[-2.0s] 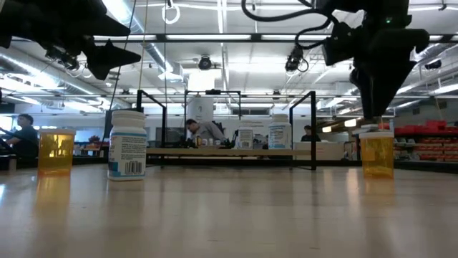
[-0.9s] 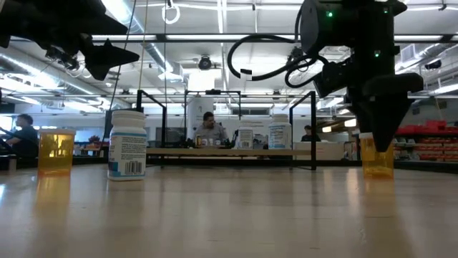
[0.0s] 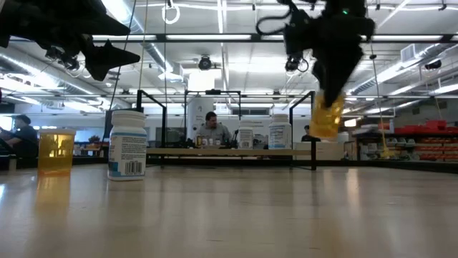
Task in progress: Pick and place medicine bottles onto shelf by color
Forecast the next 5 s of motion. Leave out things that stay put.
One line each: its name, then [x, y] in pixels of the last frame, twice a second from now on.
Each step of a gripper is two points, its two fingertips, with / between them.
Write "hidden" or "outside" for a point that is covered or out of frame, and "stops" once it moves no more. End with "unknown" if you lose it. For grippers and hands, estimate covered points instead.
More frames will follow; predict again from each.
amber pill bottle: [327, 115] [277, 107] [245, 111] [247, 125] [247, 125] [248, 130] [248, 133] stops
robot's right gripper: [328, 107]/[325, 111] [280, 101]/[279, 104] [237, 105]/[239, 106] [247, 121]/[249, 121] [246, 121]/[248, 121] [248, 127]/[250, 127] [246, 127]/[248, 127] [246, 127]/[248, 127] [246, 127]/[248, 127] [248, 106]/[250, 107] [242, 114]/[243, 114]

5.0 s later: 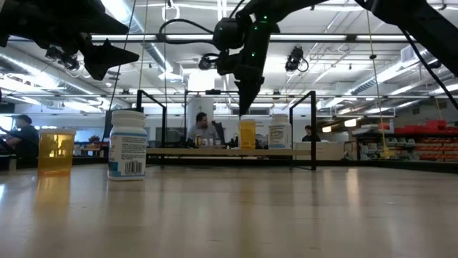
robot's right gripper: [242, 114]/[243, 114] [248, 115]/[248, 115] [250, 124]/[250, 124] [244, 116]/[244, 116] [239, 112]/[239, 112] [242, 124]/[242, 124] [240, 123]/[240, 123] [242, 124]/[242, 124] [245, 132]/[245, 132] [240, 127]/[240, 127] [242, 114]/[242, 115]

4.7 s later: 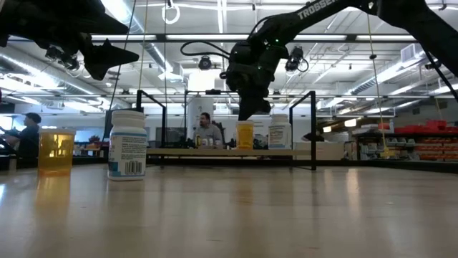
robot's left gripper: [138, 58]/[128, 31] [137, 56]/[125, 29] [137, 56]/[126, 29] [139, 66]/[130, 40] [153, 56]/[147, 37] [163, 74]/[154, 58] [117, 103]/[105, 95] [63, 116]/[59, 118] [62, 117]/[60, 120] [58, 119]/[65, 121] [42, 143]/[52, 146]
robot's right gripper: [241, 123]/[241, 123] [241, 114]/[241, 115] [246, 84]/[247, 85] [291, 102]/[290, 104] [289, 93]/[289, 94] [297, 104]/[297, 104] [302, 100]/[301, 101] [302, 101]/[302, 101] [302, 101]/[301, 101] [306, 101]/[305, 102] [307, 102]/[306, 102]

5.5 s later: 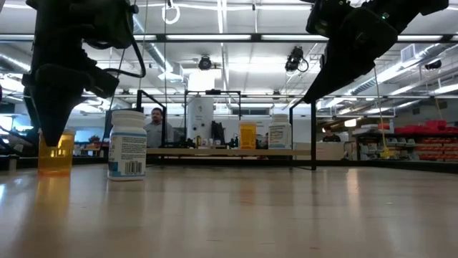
amber pill bottle: [56, 152] [61, 151] [82, 141] [140, 108] [192, 105] [208, 121] [210, 124] [209, 124] [208, 125] [215, 123] [209, 135]
robot's left gripper: [45, 144]/[53, 146] [53, 144]/[59, 145] [76, 134]/[81, 132] [134, 104]/[140, 100] [187, 102]/[193, 101] [205, 118]/[211, 118] [204, 120]/[213, 120] [205, 120]/[214, 120] [201, 121]/[209, 121] [208, 120]/[215, 118] [203, 132]/[209, 132]

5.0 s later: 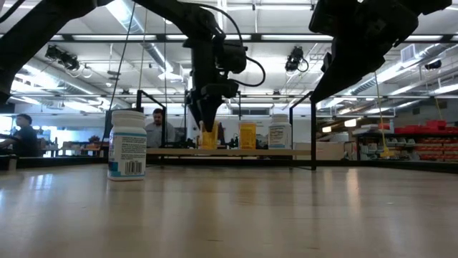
robot's left gripper: [203, 132]/[209, 132] [202, 132]/[210, 133] [202, 132]/[210, 133] [202, 133]/[211, 133] [201, 132]/[215, 133] [206, 126]/[218, 132] [208, 108]/[216, 122] [204, 98]/[215, 111] [199, 123]/[199, 124] [206, 133]/[206, 133] [205, 139]/[205, 139]
robot's right gripper: [314, 100]/[313, 101] [314, 100]/[313, 101] [314, 100]/[313, 102] [314, 100]/[313, 102] [314, 100]/[313, 101] [314, 100]/[313, 102] [315, 101]/[314, 102] [323, 97]/[321, 98] stops

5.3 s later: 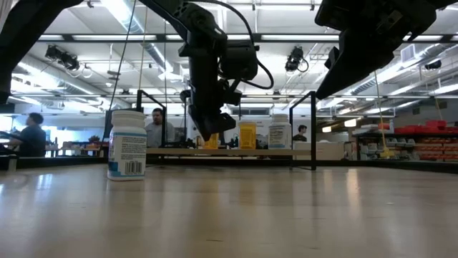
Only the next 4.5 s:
robot's left gripper: [206, 139]/[206, 140] [211, 140]/[211, 140] [207, 140]/[208, 140] [210, 138]/[210, 139] [219, 134]/[219, 134] [214, 135]/[214, 135] [222, 132]/[222, 133] [237, 118]/[237, 118] [228, 104]/[231, 107] [188, 88]/[183, 82]
robot's right gripper: [320, 96]/[318, 98] [318, 96]/[317, 98] [318, 96]/[317, 98] [318, 96]/[317, 98] [316, 96]/[315, 98] [316, 96]/[315, 98] [316, 97]/[315, 98] [347, 111]/[345, 113] [352, 111]/[350, 113] [310, 55]/[308, 57]

